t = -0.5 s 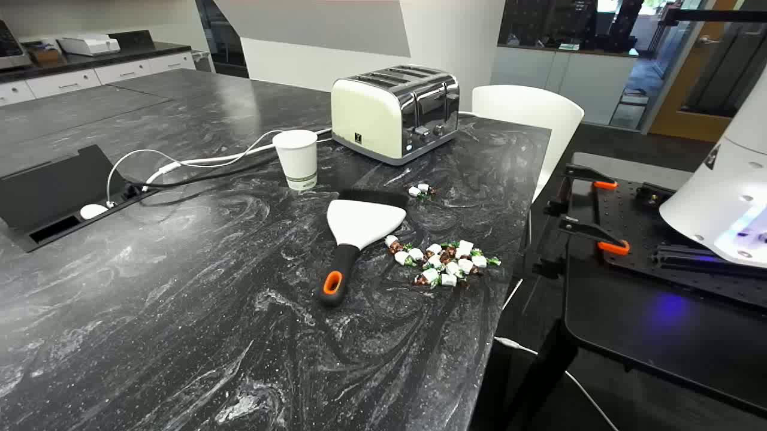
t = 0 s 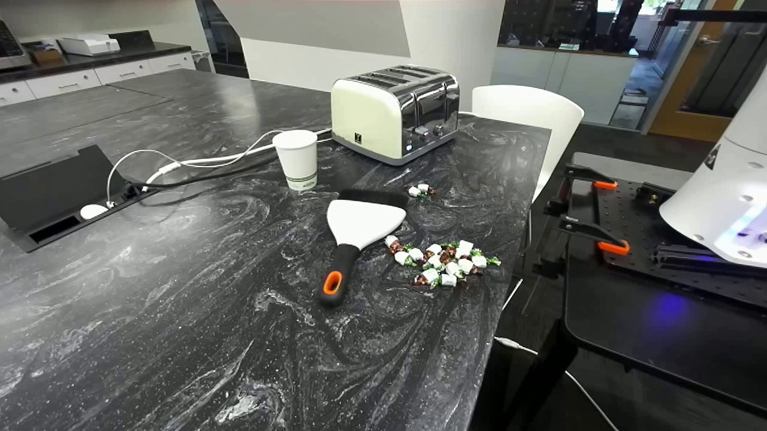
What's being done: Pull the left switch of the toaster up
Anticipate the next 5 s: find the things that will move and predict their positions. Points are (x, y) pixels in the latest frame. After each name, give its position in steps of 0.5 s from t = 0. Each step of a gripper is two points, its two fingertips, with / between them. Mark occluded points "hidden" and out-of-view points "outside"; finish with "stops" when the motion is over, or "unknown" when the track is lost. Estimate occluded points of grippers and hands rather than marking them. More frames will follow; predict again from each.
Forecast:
gripper: outside outside (488, 20)/(459, 10) (489, 71)/(458, 62) (481, 79)/(458, 71) (454, 105)/(450, 103) (455, 117)/(455, 117) (438, 126)/(437, 125) (437, 130)/(437, 130) (433, 145)/(433, 145) (428, 149)/(427, 149)

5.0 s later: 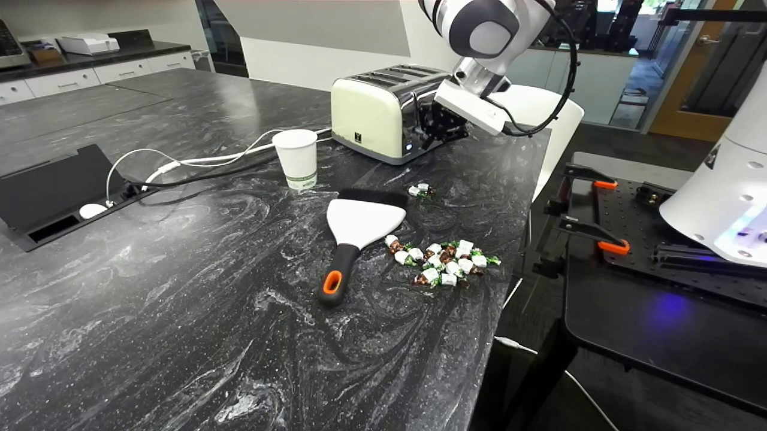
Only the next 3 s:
toaster lever switch: (422, 131) hidden hidden hidden hidden (423, 110) (423, 109)
gripper: (428, 149)/(427, 149) (423, 154)/(423, 154) (416, 149)/(415, 149) (415, 156)/(415, 155) (414, 150)/(414, 150) (422, 135)/(421, 135) (448, 105)/(448, 105)

